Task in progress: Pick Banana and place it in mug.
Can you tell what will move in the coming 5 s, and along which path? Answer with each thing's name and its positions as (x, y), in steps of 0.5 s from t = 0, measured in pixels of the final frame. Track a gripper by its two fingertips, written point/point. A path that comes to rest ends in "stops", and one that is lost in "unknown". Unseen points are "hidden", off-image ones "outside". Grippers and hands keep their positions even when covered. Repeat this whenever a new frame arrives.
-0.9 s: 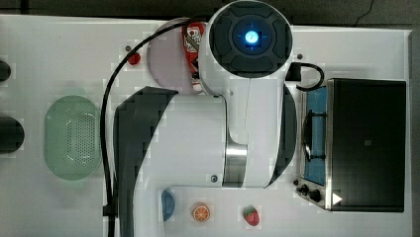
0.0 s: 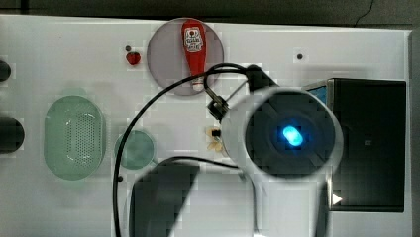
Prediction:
yellow peeled toy banana: (219, 141) hidden hidden hidden (219, 141) (219, 140) (224, 139) (210, 138) hidden (138, 151) (135, 151)
gripper: (254, 147)/(222, 115) (240, 156)/(210, 145) (233, 137)/(204, 136) (231, 146)/(205, 151) (237, 147)/(216, 151) (232, 138)/(220, 141) (237, 144)/(223, 146) (238, 137)/(219, 139) (179, 152)/(162, 154) (142, 157)/(126, 157) (127, 150)/(112, 152)

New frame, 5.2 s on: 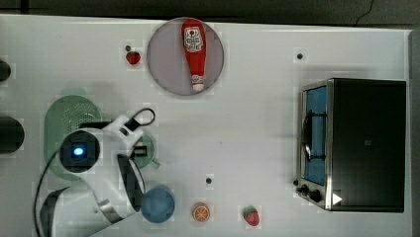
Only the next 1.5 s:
gripper: (133, 153)/(120, 153) (140, 155)/(114, 155) (153, 148)/(120, 146) (206, 143)/(168, 129)

